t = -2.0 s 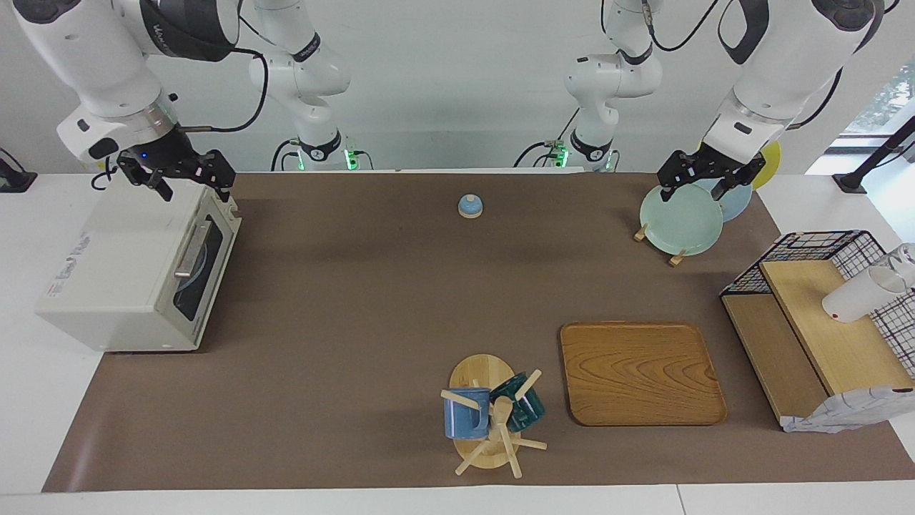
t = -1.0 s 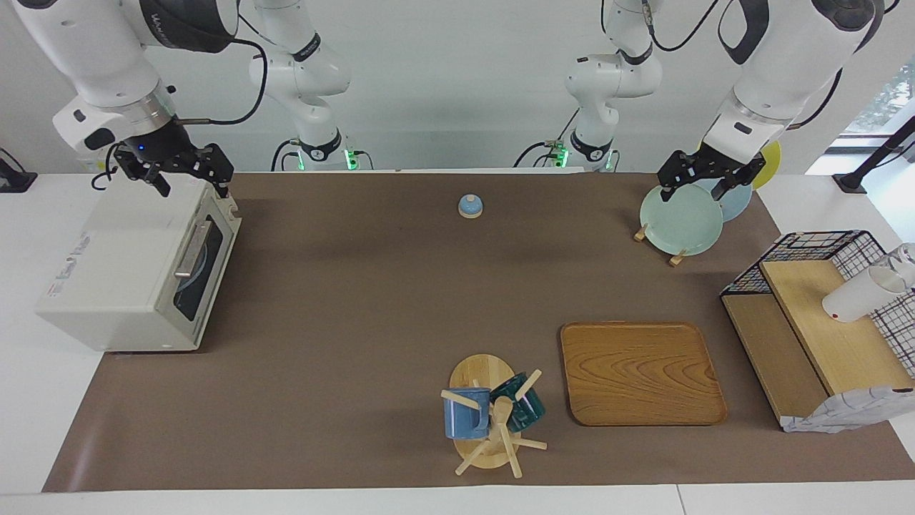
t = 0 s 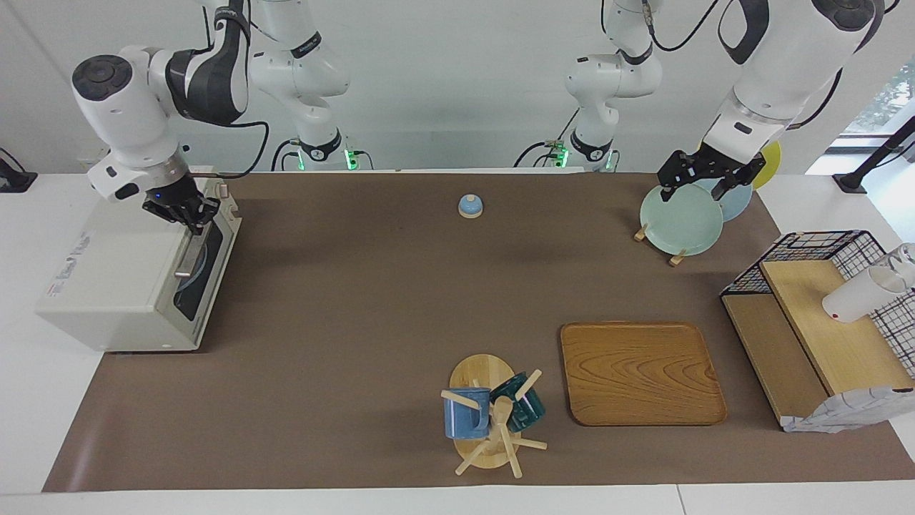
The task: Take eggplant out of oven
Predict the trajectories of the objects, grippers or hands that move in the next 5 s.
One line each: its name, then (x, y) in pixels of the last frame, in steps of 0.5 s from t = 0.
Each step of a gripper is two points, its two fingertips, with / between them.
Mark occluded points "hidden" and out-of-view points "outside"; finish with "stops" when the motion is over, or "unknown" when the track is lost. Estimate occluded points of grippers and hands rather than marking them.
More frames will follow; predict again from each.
toaster oven door: (203, 269) (203, 269) (210, 271) (227, 276) (241, 282) (247, 287) stops
light blue plate: hidden hidden (172, 263) (183, 264) (193, 265) (201, 267) (204, 267) (204, 267) (204, 267) (226, 274) (281, 276)
dark purple eggplant: hidden hidden hidden (187, 263) (191, 264) (200, 267) (204, 269) (204, 269) (204, 269) (225, 272) (275, 274)
robot's right gripper: (197, 233)/(198, 233) (199, 239)/(199, 239) (225, 247)/(225, 247) (267, 275)/(268, 275) (282, 294)/(282, 294) (283, 303)/(284, 303) (281, 295)/(287, 295) (233, 272)/(255, 276) (239, 276)/(250, 278) (277, 270)/(278, 270) (387, 276)/(388, 276)

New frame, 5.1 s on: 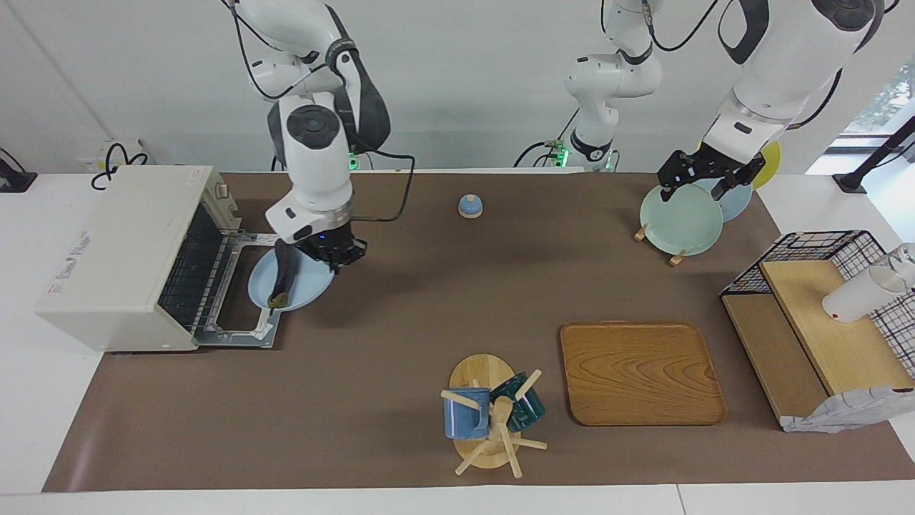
toaster oven door: (249, 289) (249, 289) (249, 289) (249, 289) (249, 289) (249, 289) (245, 286) (226, 276) (204, 269) stops
light blue plate: (292, 276) (418, 292) (448, 300) stops
dark purple eggplant: (284, 273) (409, 291) (436, 298) (459, 302) stops
robot's left gripper: (668, 197)/(715, 195) (668, 197)/(715, 195) (668, 197)/(715, 195) (665, 197)/(712, 196) (592, 210)/(639, 210) (494, 245)/(535, 243) (454, 272)/(492, 269) (437, 285)/(475, 283) (435, 285)/(472, 285) (436, 287)/(471, 289) (443, 289)/(459, 290)
robot's right gripper: (403, 280)/(405, 281) (483, 296)/(484, 296) (484, 306)/(486, 306) (450, 291)/(467, 295) (338, 292)/(346, 295) (289, 293)/(296, 294) (285, 287)/(292, 289) (236, 256)/(244, 257) (188, 245)/(208, 247) (191, 221)/(220, 224) (187, 191)/(238, 193)

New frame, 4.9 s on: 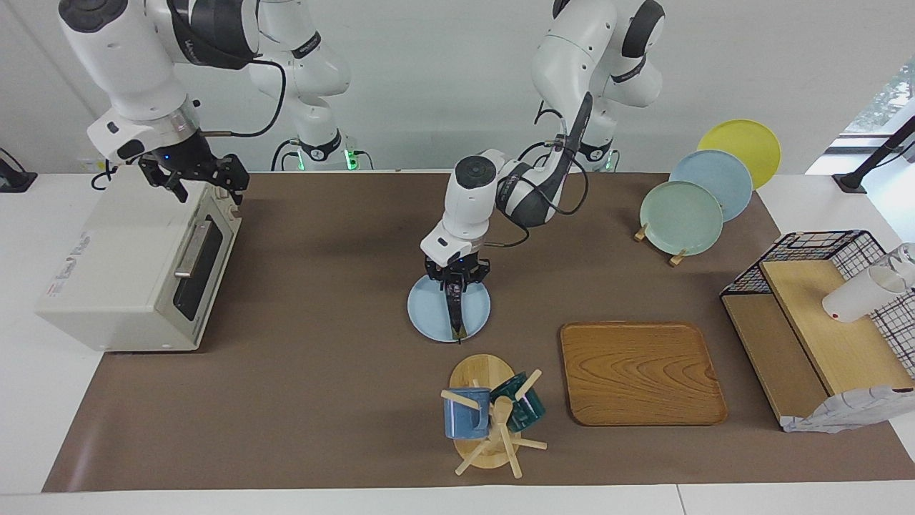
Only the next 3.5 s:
dark purple eggplant: (455, 302) (461, 305) (560, 326) (640, 360) (658, 383) (650, 386) stops
robot's left gripper: (440, 288)/(462, 289) (445, 293)/(461, 294) (543, 303)/(561, 303) (641, 328)/(659, 327) (636, 361)/(653, 361) (636, 352)/(675, 354) (684, 288)/(728, 288) (693, 189)/(740, 190)
robot's right gripper: (186, 199)/(236, 202) (190, 195)/(240, 197) (183, 194)/(235, 197) (168, 188)/(220, 191) stops

